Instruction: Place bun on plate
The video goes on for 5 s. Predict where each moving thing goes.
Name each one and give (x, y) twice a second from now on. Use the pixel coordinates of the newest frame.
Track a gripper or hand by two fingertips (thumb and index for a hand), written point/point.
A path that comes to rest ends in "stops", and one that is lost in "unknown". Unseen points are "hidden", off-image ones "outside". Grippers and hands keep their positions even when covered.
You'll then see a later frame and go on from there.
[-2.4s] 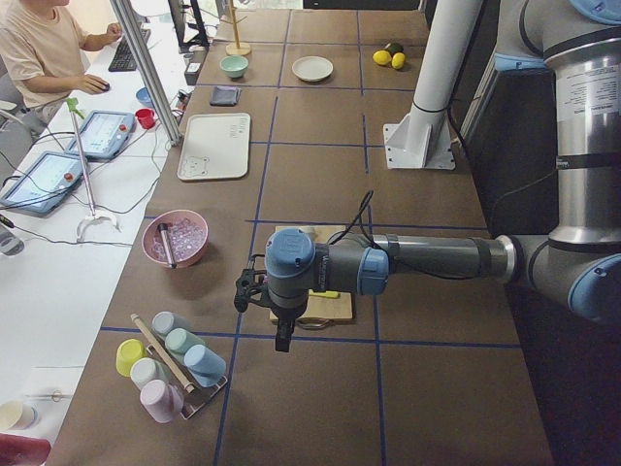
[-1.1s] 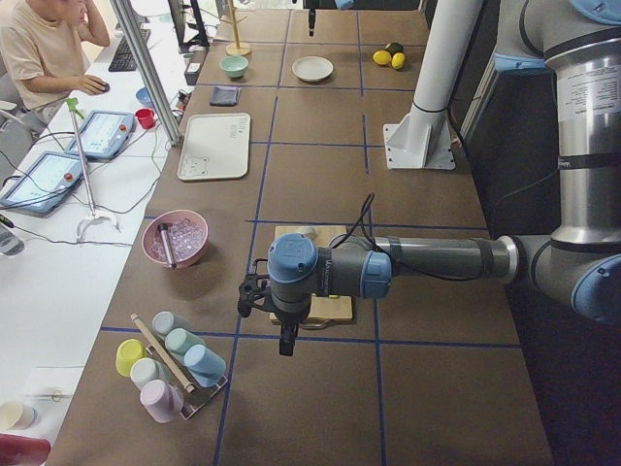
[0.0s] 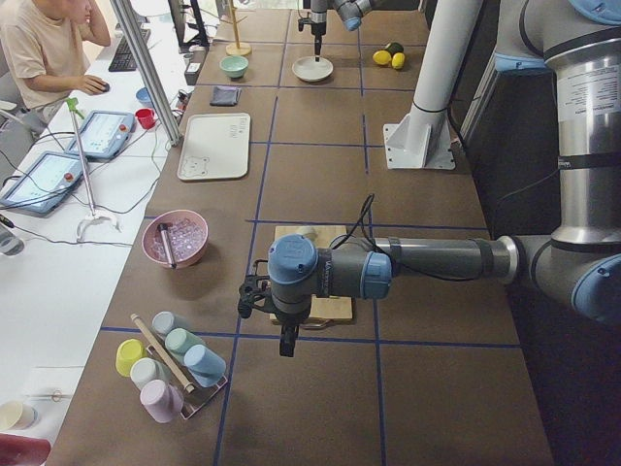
round cream plate: (312, 69) (311, 71) (309, 73) (299, 91) (294, 111) (301, 129) (306, 141) stops
left gripper: (286, 356)/(288, 351) (287, 357)/(289, 352) (287, 357)/(289, 352) (287, 357)/(289, 352) (286, 356)/(288, 351) (286, 356)/(288, 351) (283, 354)/(285, 349) (275, 347)/(277, 342) (267, 341)/(269, 336) (257, 334)/(260, 328) (254, 323)/(257, 317)
right gripper: (317, 61)/(317, 57) (313, 62)/(313, 59) (310, 63)/(310, 60) (301, 79)/(301, 76) (297, 99)/(297, 95) (304, 115)/(304, 111) (305, 120)/(305, 116) (295, 109)/(295, 105) (289, 85)/(290, 81) (288, 44)/(289, 41) (287, 23)/(288, 20)
hand on the right: (85, 10)/(87, 2) (78, 38)/(78, 36) (72, 67)/(69, 70) (70, 74)/(66, 78) stops

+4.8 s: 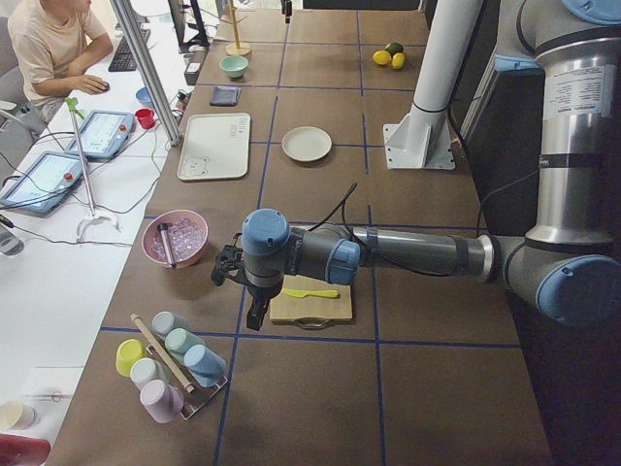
small white bun: hidden hidden hidden hidden (306, 238) (306, 238) (303, 222) (299, 200) (296, 177) (301, 154) (305, 143)
left gripper: (252, 330)/(255, 324) (256, 315)/(259, 310) (272, 294)/(274, 288) (290, 272)/(292, 265) (308, 249)/(309, 242) (311, 245)/(311, 239) (308, 230)/(309, 223) (305, 207)/(306, 201) (302, 184)/(304, 178) (304, 159)/(306, 153) (307, 147)/(308, 142)
hand on the left: (101, 80)/(109, 84) (101, 80)/(109, 84) (93, 59)/(100, 61) (85, 35)/(90, 33) (76, 12)/(80, 6) (71, 7)/(73, 1) (70, 11)/(72, 4) (72, 16)/(71, 8) stops

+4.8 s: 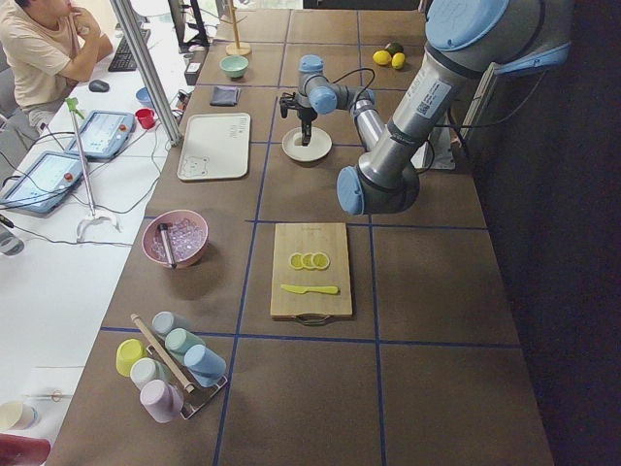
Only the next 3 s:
left gripper: (305, 146)/(307, 141) (309, 148)/(310, 143) (302, 156)/(302, 151) (288, 168)/(285, 162) (275, 185)/(270, 178) (276, 248)/(269, 241) (277, 311)/(267, 305)

